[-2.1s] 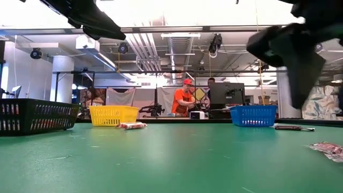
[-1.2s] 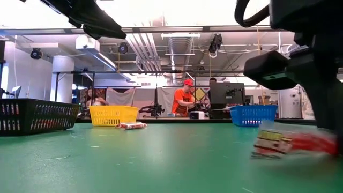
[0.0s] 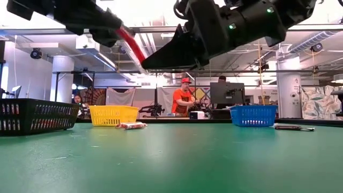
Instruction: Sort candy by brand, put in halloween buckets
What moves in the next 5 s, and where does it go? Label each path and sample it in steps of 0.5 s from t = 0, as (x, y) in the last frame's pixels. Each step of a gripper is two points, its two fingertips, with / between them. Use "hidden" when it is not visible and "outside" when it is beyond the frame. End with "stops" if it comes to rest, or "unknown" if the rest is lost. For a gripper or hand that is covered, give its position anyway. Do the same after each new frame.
red licorice in clear wrapper: (132, 47) (131, 47) (63, 74) (34, 78) (24, 90) (23, 107) (24, 107) (17, 110) (10, 113) (9, 114) (15, 115)
black plastic basket: (35, 116) (35, 116) (30, 116) (23, 116) (21, 116) (21, 116) (21, 116) (21, 116) (20, 116) (22, 116) (32, 116)
left gripper: (122, 23)/(117, 36) (125, 29)/(122, 35) (68, 62)/(65, 64) (44, 67)/(39, 68) (35, 79)/(30, 79) (29, 93)/(25, 94) (25, 93)/(20, 95) (25, 94)/(18, 96) (26, 96)/(17, 98) (29, 108)/(21, 110) (43, 111)/(37, 112)
right gripper: (144, 69)/(141, 64) (142, 66)/(139, 62) (138, 69)/(135, 64) (138, 72)/(135, 67) (138, 73)/(135, 68) (139, 73)/(136, 69) (139, 74)/(136, 70) (141, 77)/(138, 73) (143, 80)/(140, 76) stops

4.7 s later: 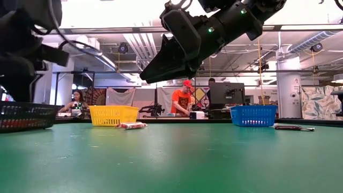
red licorice in clear wrapper: (9, 115) (19, 115) stops
black plastic basket: (23, 116) (38, 116) stops
Smarties candy roll: (134, 127) (134, 127) (134, 127) (134, 127) (136, 127) (151, 127) (158, 124) (203, 77) (238, 102) (247, 120) (249, 122)
left gripper: (31, 113)/(23, 115) (51, 109)/(46, 111) (66, 56)/(63, 58) (82, 3)/(80, 5) (81, 5)/(79, 8) (80, 10)/(79, 13) (80, 9)/(79, 12) (80, 10)/(79, 13) (80, 11)/(79, 14) (79, 12)/(78, 15) (81, 15)/(80, 18)
right gripper: (143, 80)/(139, 76) (143, 80)/(140, 76) (141, 89)/(138, 85) (139, 98)/(136, 94) (131, 130)/(129, 127) (136, 129)/(133, 127) (141, 127)/(138, 124) (195, 81)/(193, 79) (234, 99)/(231, 96) (234, 99)/(229, 96) (246, 89)/(244, 87)

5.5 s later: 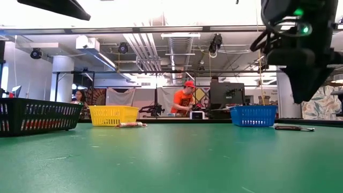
brown wrapped chocolate bar: (293, 128) (293, 128) (287, 128) (274, 129) (264, 130) (255, 130) (246, 131) (240, 131) (240, 131) (241, 131) (244, 131)
left gripper: (91, 17)/(88, 20) (92, 18)/(89, 21) (90, 16)/(88, 19) (98, 18)/(96, 21) (124, 34)/(122, 38) (158, 54)/(156, 58) (192, 74)/(189, 79) (219, 95)/(216, 100) (231, 116)/(229, 119) (228, 123)/(225, 127) (227, 129)/(225, 132)
right gripper: (298, 103)/(308, 101) (288, 124)/(297, 121) (280, 129)/(284, 127) (273, 125)/(271, 122) (273, 117)/(269, 114) (274, 111)/(270, 108) (275, 105)/(271, 101) (269, 108)/(265, 104) (255, 122)/(251, 118) (249, 125)/(246, 121) (243, 136)/(240, 132)

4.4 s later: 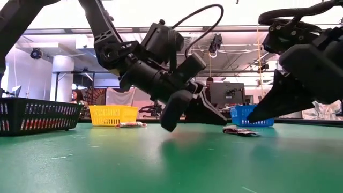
brown wrapped chocolate bar: (240, 131) (243, 131) (245, 131) (247, 131) (252, 130) (252, 130) (259, 131) (270, 131) (270, 132) (266, 132) (261, 132)
left gripper: (228, 122)/(225, 125) (227, 128)/(225, 131) (222, 127)/(219, 130) (208, 114)/(205, 117) (198, 94)/(195, 97) (209, 84)/(206, 88) (231, 113)/(228, 117) (238, 128)/(235, 131) (248, 126)/(245, 129) (251, 128)/(248, 131) (252, 131)/(249, 134)
right gripper: (250, 123)/(247, 118) (244, 134)/(241, 130) (243, 135)/(239, 130) (245, 128)/(241, 124) (256, 116)/(253, 111) (285, 120)/(280, 115) (288, 124)/(278, 115) (288, 130)/(270, 116) (294, 135)/(274, 119) (283, 135)/(269, 124) (268, 134)/(261, 129)

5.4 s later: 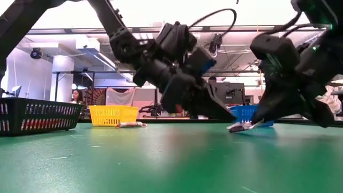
brown wrapped chocolate bar: (244, 127) (241, 130) (241, 131) (242, 132) (243, 131) (241, 128) (242, 125) (245, 128) (234, 119) (205, 108) (166, 97)
left gripper: (236, 118)/(233, 122) (227, 112)/(224, 116) (223, 110)/(220, 114) (223, 111)/(220, 115) (224, 115)/(221, 118) (232, 130)/(230, 134) (233, 131)/(231, 134) (233, 131)/(231, 134) (203, 105)/(200, 107) (169, 75)/(166, 77) (136, 48)/(133, 50)
right gripper: (255, 125)/(251, 122) (252, 116)/(248, 112) (258, 118)/(250, 111) (269, 128)/(255, 116) (276, 135)/(257, 119) (266, 132)/(247, 114) (253, 128)/(236, 114) (247, 128)/(237, 123) (234, 116)/(229, 113) (205, 106)/(201, 102) (166, 98)/(163, 94)

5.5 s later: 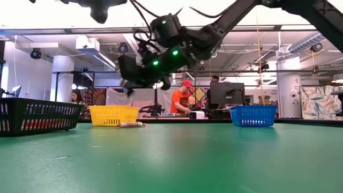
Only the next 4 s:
Smarties candy roll: (131, 125) (131, 125) (131, 125) (131, 125) (131, 125) (130, 125) (129, 125) (104, 126) (93, 126)
brown wrapped chocolate bar: (126, 87) (117, 112) (114, 121) stops
left gripper: (103, 21)/(100, 23) (102, 20)/(99, 21) (101, 18)/(97, 19) (99, 17)/(96, 18) (98, 16)/(94, 17) (100, 18)/(96, 18) (100, 15)/(97, 16) (100, 15)/(97, 16) (97, 23)/(93, 23)
right gripper: (127, 90)/(124, 86) (128, 93)/(120, 90) (131, 101)/(122, 98) (134, 112)/(130, 108) (136, 121)/(136, 117) (139, 126)/(137, 121) (140, 128)/(138, 125) (180, 93)/(177, 91) (178, 77)/(175, 74)

